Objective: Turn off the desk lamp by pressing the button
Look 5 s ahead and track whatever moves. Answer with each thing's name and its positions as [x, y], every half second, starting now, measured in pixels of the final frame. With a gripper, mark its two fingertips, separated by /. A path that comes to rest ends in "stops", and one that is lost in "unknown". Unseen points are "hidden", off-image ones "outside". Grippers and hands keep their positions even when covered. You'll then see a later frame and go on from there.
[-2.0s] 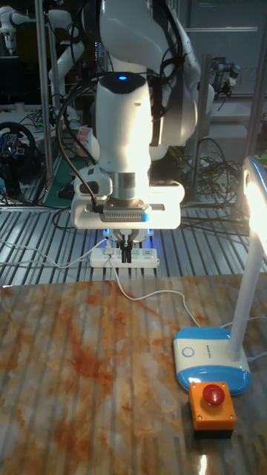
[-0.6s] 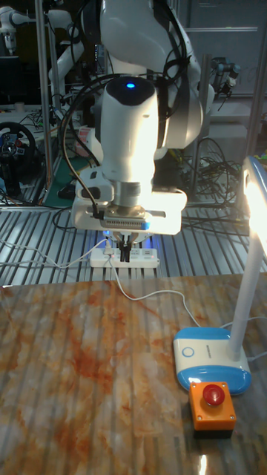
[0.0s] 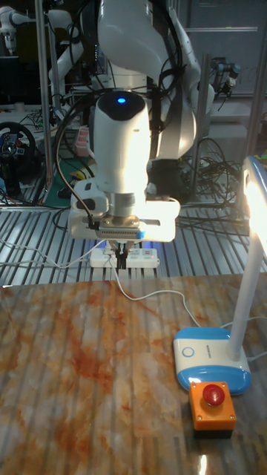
black two-finger robot gripper: [119, 268]/[124, 269] [122, 277]/[127, 277] [125, 285]/[130, 285] [129, 286]/[133, 286] [133, 286]/[138, 286] [137, 286]/[142, 286] [137, 286]/[142, 286] [138, 286]/[143, 286] [138, 286]/[143, 286] [141, 291]/[146, 291] [148, 304]/[153, 304]

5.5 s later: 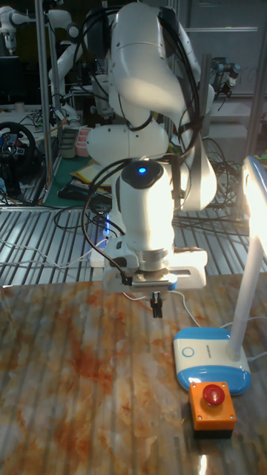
black two-finger robot gripper: [155, 317]/[160, 317] [158, 322]/[163, 322] [160, 326]/[165, 326] [163, 330]/[168, 330] [171, 338]/[175, 338] [178, 346]/[183, 346] [180, 348]/[184, 347] [180, 349]/[185, 349] [182, 351]/[187, 350] [184, 352]/[189, 351] [186, 353]/[191, 352]

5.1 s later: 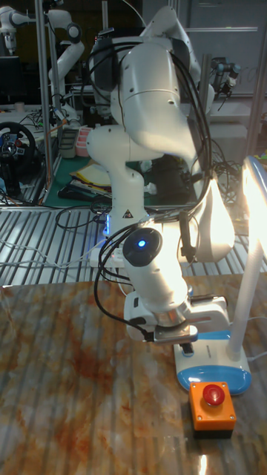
black two-finger robot gripper: [186, 353]/[191, 352] [186, 353]/[191, 352] [186, 353]/[191, 353] [186, 354]/[191, 353] [186, 352]/[190, 351] [185, 350]/[189, 349] [185, 352]/[190, 351] [185, 352]/[190, 351] [184, 347]/[188, 346] [182, 342]/[187, 341] [175, 337]/[180, 336]

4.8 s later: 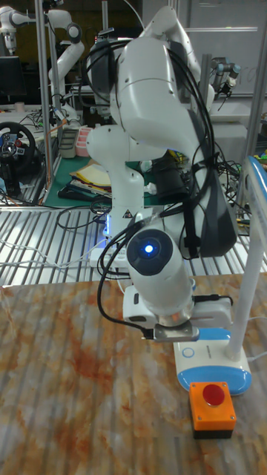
black two-finger robot gripper: [181, 339]/[186, 338] [166, 334]/[171, 334] [151, 330]/[156, 330] [138, 328]/[143, 328] [129, 328]/[134, 328] [123, 328]/[128, 328] [120, 325]/[125, 325] [116, 315]/[121, 315] [112, 305]/[117, 305] [108, 294]/[113, 294] [104, 282]/[110, 282]

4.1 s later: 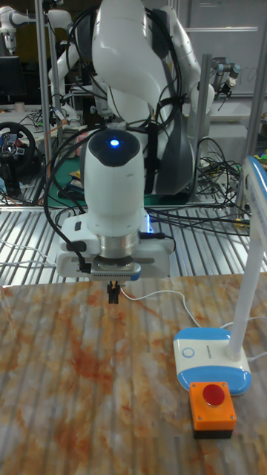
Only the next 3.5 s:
black two-finger robot gripper: [111, 303]/[116, 303] [107, 292]/[113, 292] [104, 280]/[109, 280] [100, 267]/[106, 267] [97, 254]/[103, 254] [95, 251]/[101, 251] [94, 255]/[99, 255] [93, 258]/[98, 258]

